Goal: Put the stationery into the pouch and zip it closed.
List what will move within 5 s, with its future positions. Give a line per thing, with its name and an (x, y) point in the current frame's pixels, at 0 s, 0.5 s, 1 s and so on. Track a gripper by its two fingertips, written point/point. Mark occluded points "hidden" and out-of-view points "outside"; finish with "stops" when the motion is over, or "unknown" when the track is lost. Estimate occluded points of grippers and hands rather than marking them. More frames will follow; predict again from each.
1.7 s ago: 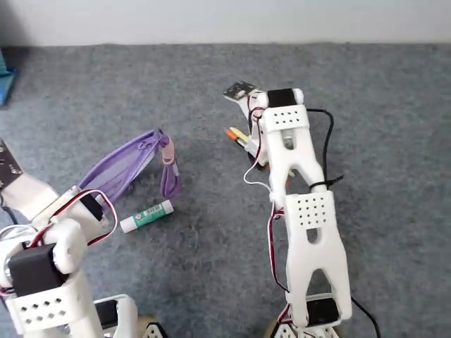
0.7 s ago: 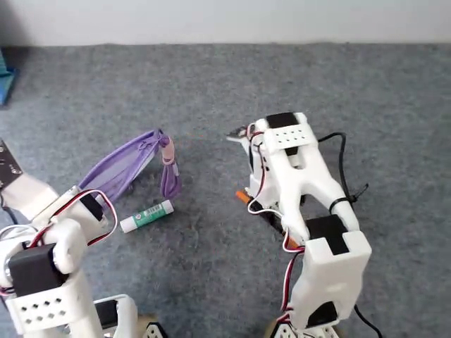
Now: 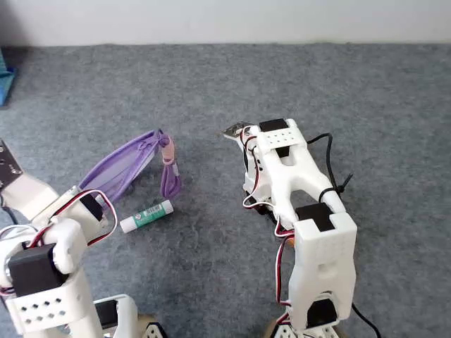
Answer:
orange and black pen: (267, 216) (265, 196) (257, 186) (216, 186) (145, 170) (106, 155) (107, 156) (105, 184) (104, 202) stops
pale yellow pen: hidden hidden hidden (224, 176) (156, 160) (117, 149) (118, 151) (115, 178) (112, 195) stops
right gripper: (265, 215)/(276, 207) (261, 196)/(272, 187) (248, 179)/(260, 170) (198, 162)/(215, 151) (116, 144)/(139, 125) (77, 137)/(100, 119) (87, 142)/(108, 128) (110, 143)/(146, 125) (195, 139)/(237, 125) (247, 140)/(278, 130) (253, 145)/(271, 134)

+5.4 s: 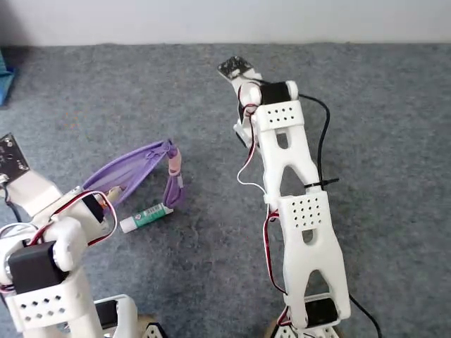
purple mesh zipper pouch: (123, 177) (123, 176) (123, 176) (120, 173) (115, 170) (115, 170) (113, 166) (85, 169) (77, 169) stops
orange and black pen: (104, 202) (104, 202) (104, 202) (104, 202) hidden hidden hidden (76, 211) stops
pale yellow pen: (112, 195) (112, 195) (112, 195) (112, 195) hidden hidden hidden (76, 204) stops
small eraser: hidden hidden hidden (147, 140) (107, 132) (99, 128) hidden (101, 197) stops
left gripper: (97, 196)/(102, 201) (96, 195)/(101, 200) (95, 195)/(101, 200) (91, 189)/(97, 194) (86, 180)/(92, 185) (86, 180)/(92, 185) (82, 178)/(88, 184) (48, 186)/(53, 191) (39, 188)/(45, 193) stops
right gripper: (257, 149)/(265, 137) (216, 148)/(229, 136) (175, 147)/(193, 134) (127, 142)/(148, 130) (88, 132)/(109, 121) (91, 130)/(118, 115) (134, 147)/(172, 129) (173, 198)/(201, 177) (163, 222)/(178, 196) (156, 225)/(162, 203) (154, 228)/(156, 211)

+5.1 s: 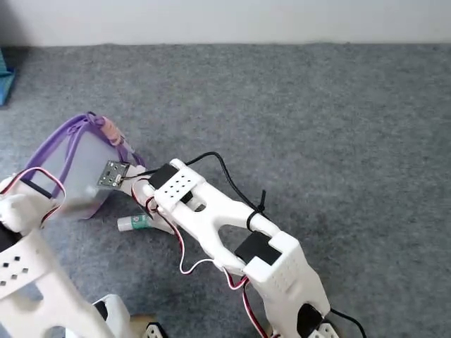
purple mesh zipper pouch: (75, 168) (75, 168) (75, 168) (75, 168) (75, 168) (81, 167) (102, 164) stops
green and white glue stick: (144, 221) (203, 208) (245, 194) (251, 194) (249, 197) (248, 189) (205, 159) (152, 124) hidden hidden hidden
left gripper: (39, 188)/(45, 193) (39, 188)/(45, 193) (39, 188)/(45, 193) (39, 188)/(45, 193) (39, 188)/(45, 193) (46, 185)/(51, 190) (73, 180)/(79, 185) stops
right gripper: (154, 228)/(155, 213) (217, 217)/(220, 201) (251, 202)/(259, 186) (248, 199)/(258, 184) (238, 198)/(249, 185) (231, 187)/(243, 176) (181, 145)/(200, 133) (117, 107)/(148, 91) (106, 102)/(145, 85) (94, 98)/(142, 79) (133, 124)/(175, 104)

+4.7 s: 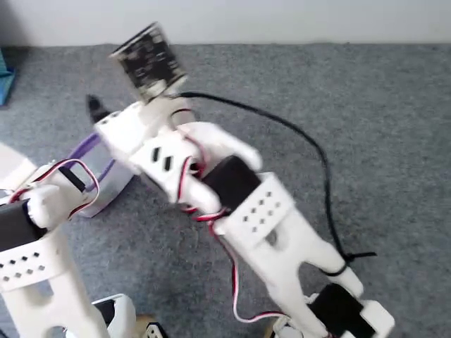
purple mesh zipper pouch: (102, 165) (104, 164) (101, 164) (97, 163) (104, 163) (111, 163) (134, 156) (147, 139) (162, 155) (178, 180) (187, 185)
orange and black pen: hidden hidden hidden hidden hidden hidden (116, 192) (156, 172) hidden hidden hidden
pale yellow pen: hidden hidden hidden hidden hidden hidden (120, 187) (154, 167) (165, 165) (171, 167) (177, 172)
green and white glue stick: hidden hidden hidden hidden hidden hidden hidden (166, 149) (173, 158) (181, 169) (185, 176)
left gripper: (74, 180)/(80, 185) (74, 180)/(80, 185) (76, 182)/(82, 188) (75, 182)/(81, 187) (78, 181)/(84, 187) (81, 180)/(87, 186) (74, 176)/(134, 165) (54, 189)/(124, 155) (59, 183)/(126, 146) (70, 173)/(133, 136) (85, 175)/(154, 148)
right gripper: (89, 96)/(141, 76) (161, 143)/(197, 123) (139, 133)/(163, 121) (127, 139)/(137, 132) (140, 132)/(152, 124) (154, 125)/(166, 116) (172, 113)/(185, 104) (166, 84)/(180, 73) (182, 110)/(198, 98) (204, 150)/(221, 137) (207, 159)/(224, 146)

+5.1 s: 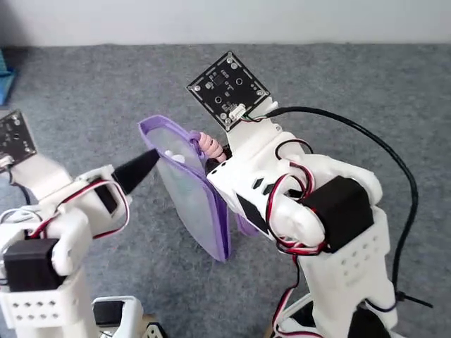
purple mesh zipper pouch: (189, 186) (187, 187) (183, 185) (170, 189) (160, 193) (163, 183) (166, 174) (164, 179) (158, 195) (169, 195) (186, 190)
orange and black pen: hidden hidden hidden hidden (148, 183) (157, 170) (167, 157) (162, 165) (147, 187) (154, 187) (161, 183)
pale yellow pen: (178, 173) (176, 175) (172, 174) (159, 176) (147, 182) hidden hidden hidden (147, 186) (158, 182) (172, 177)
green and white glue stick: (186, 177) (184, 179) (180, 177) (166, 182) (151, 191) hidden hidden hidden (155, 195) (164, 190) (181, 185)
left gripper: (88, 176)/(158, 150) (80, 186)/(153, 167) (87, 207)/(160, 204) (106, 210)/(183, 211) (117, 208)/(182, 206) (120, 197)/(168, 198) (123, 187)/(154, 189) (123, 187)/(163, 196) (119, 195)/(187, 214) (119, 195)/(192, 216) (123, 180)/(188, 200)
right gripper: (208, 161)/(225, 148) (205, 162)/(222, 149) (196, 157)/(213, 144) (181, 162)/(198, 149) (178, 175)/(195, 162) (188, 174)/(206, 161) (199, 173)/(216, 160) (197, 181)/(214, 168) (187, 194)/(203, 182) (197, 187)/(213, 175) (223, 188)/(239, 177)

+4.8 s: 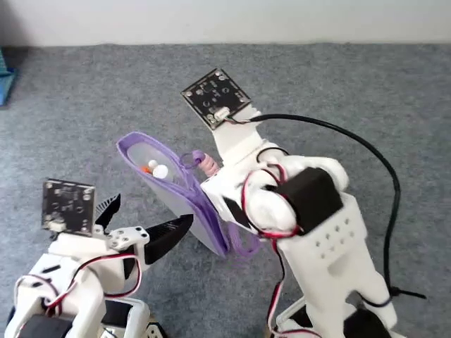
purple mesh zipper pouch: (178, 192) (199, 187) (219, 183) (225, 181) (221, 177) (218, 165) (213, 160) (213, 174) (214, 186) (209, 178) (204, 165)
orange and black pen: (161, 183) hidden (193, 182) (205, 177) hidden hidden (220, 154) (214, 159) hidden hidden (201, 156)
pale yellow pen: (166, 179) (182, 175) (198, 178) (210, 175) (214, 172) (221, 160) (223, 155) (215, 168) (212, 177) (208, 172) (205, 162)
green and white glue stick: (171, 186) (195, 184) (205, 201) (215, 199) (215, 192) (218, 172) (218, 162) (209, 183) (201, 208) (202, 192) (205, 168)
left gripper: (120, 194)/(193, 215) (129, 161)/(180, 177) (159, 154)/(209, 168) (195, 170)/(242, 192) (212, 183)/(254, 205) (201, 176)/(221, 186) (193, 176)/(201, 180) (180, 195)/(204, 211) (177, 205)/(220, 233) (191, 199)/(222, 220) (198, 187)/(210, 194)
right gripper: (206, 180)/(221, 168) (249, 199)/(266, 189) (264, 209)/(282, 199) (270, 189)/(286, 178) (271, 181)/(287, 169) (268, 182)/(284, 170) (265, 184)/(281, 172) (252, 192)/(268, 179) (239, 196)/(254, 182) (237, 192)/(252, 178) (235, 189)/(249, 177)

